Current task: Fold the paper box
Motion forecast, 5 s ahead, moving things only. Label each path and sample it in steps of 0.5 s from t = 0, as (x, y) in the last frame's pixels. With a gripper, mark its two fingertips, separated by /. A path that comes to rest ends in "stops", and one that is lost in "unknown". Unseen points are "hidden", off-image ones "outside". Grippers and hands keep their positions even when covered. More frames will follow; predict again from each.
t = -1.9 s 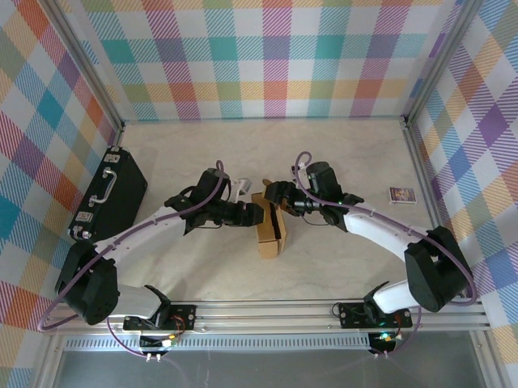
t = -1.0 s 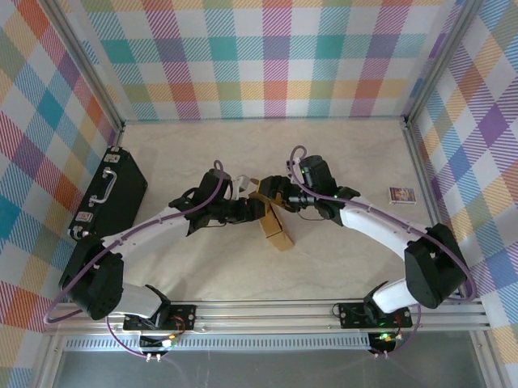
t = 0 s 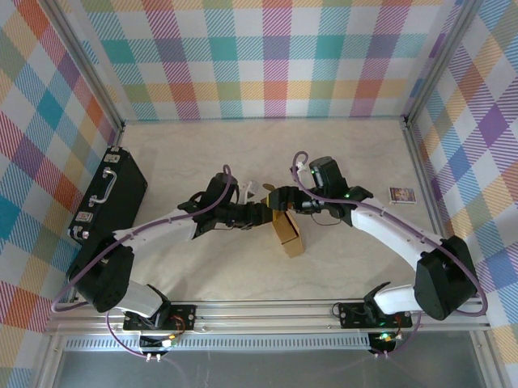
brown cardboard box: (282, 221) (289, 225) (290, 226) (288, 222) (267, 245) (245, 270) stops
robot's left gripper: (268, 219)/(275, 217) (272, 223)/(278, 220) (271, 222)/(278, 219) (270, 222)/(278, 219) (268, 213)/(276, 212) (264, 213)/(273, 213) (196, 181)/(215, 178) (177, 189)/(196, 181) (178, 201)/(197, 193) stops
robot's right gripper: (267, 204)/(282, 206) (271, 207)/(286, 206) (275, 209)/(287, 207) (271, 207)/(280, 207) (261, 207)/(269, 209) (260, 209)/(269, 210) (268, 214)/(282, 210) (235, 286)/(244, 263) (232, 296)/(240, 270) (230, 306)/(236, 279) (227, 306)/(232, 281)

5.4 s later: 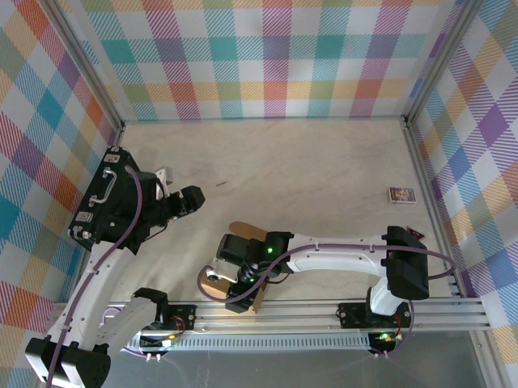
brown cardboard box: (242, 268) (237, 245) (237, 214) (236, 202) (236, 204) stops
robot's left gripper: (181, 203)/(200, 195) (183, 204)/(201, 196) (186, 209)/(203, 200) (190, 217)/(205, 209) (192, 217)/(206, 211) (193, 222)/(207, 216) (187, 192)/(201, 189) (165, 163)/(187, 155) (172, 147)/(185, 137) (175, 151)/(186, 140) (187, 143)/(200, 136)
robot's right gripper: (231, 306)/(235, 287) (237, 279)/(239, 264) (243, 246)/(243, 234) (249, 251)/(247, 233) (247, 255)/(248, 234) (246, 273)/(248, 249) (237, 271)/(242, 245) (240, 232)/(260, 205) (275, 148)/(301, 144) (264, 156)/(285, 150) (246, 152)/(255, 135)

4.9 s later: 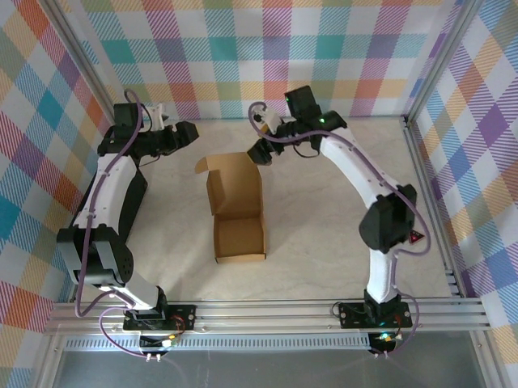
robot's left gripper: (185, 141)/(198, 133) (187, 172)/(197, 164) (185, 204)/(193, 196) (184, 231)/(192, 222) (192, 235)/(199, 225) (191, 217)/(198, 207) (197, 198)/(206, 184) (222, 199)/(233, 190) (223, 199)/(231, 194) (221, 205)/(228, 201) (220, 200)/(229, 196)
robot's right gripper: (249, 153)/(260, 136) (243, 165)/(247, 153) (241, 173)/(241, 171) (243, 168)/(243, 165) (247, 183)/(247, 180) (251, 197)/(251, 193) (252, 210)/(252, 205) (253, 220)/(252, 211) (253, 230)/(252, 211) (252, 225)/(255, 204) (256, 207)/(264, 192)

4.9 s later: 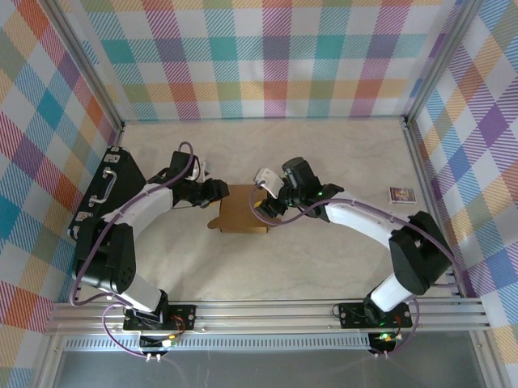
robot's left gripper: (220, 199)/(229, 194) (212, 213)/(225, 207) (218, 214)/(233, 206) (221, 219)/(236, 212) stops
robot's right gripper: (256, 206)/(265, 190) (258, 211)/(270, 197) (260, 216)/(276, 204) (259, 216)/(275, 207) (266, 214)/(284, 203) (269, 229)/(286, 225) (266, 232)/(286, 226) (264, 237)/(281, 224) (262, 235)/(279, 228) (260, 237)/(274, 232) (261, 236)/(274, 231)

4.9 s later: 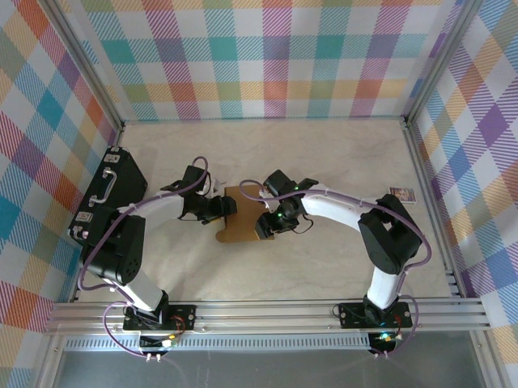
robot's left gripper: (221, 217)/(235, 212) (208, 219)/(226, 213) (206, 221)/(224, 216) (210, 236)/(225, 232) (219, 240)/(234, 235) (219, 241)/(234, 236) (217, 241)/(231, 237) (220, 240)/(233, 236) stops

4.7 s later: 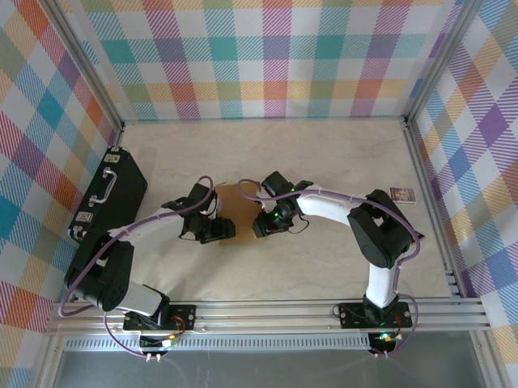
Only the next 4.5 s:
brown cardboard box: (240, 213) (241, 211) (242, 209) (242, 207) (241, 207) (241, 207) (241, 204) (243, 200) stops
robot's left gripper: (219, 238)/(232, 235) (220, 236)/(233, 233) (219, 234)/(232, 232) (219, 232)/(233, 230) (218, 229)/(232, 227) (216, 230)/(231, 228) (213, 223)/(229, 222) (212, 217)/(228, 217) stops
robot's right gripper: (257, 236)/(266, 233) (257, 234)/(267, 230) (256, 221)/(265, 215) (238, 192)/(247, 187) (240, 196)/(249, 192) (240, 197)/(248, 193) (240, 194)/(249, 191) (241, 192)/(251, 187) (244, 172)/(256, 165) (245, 173)/(255, 167)

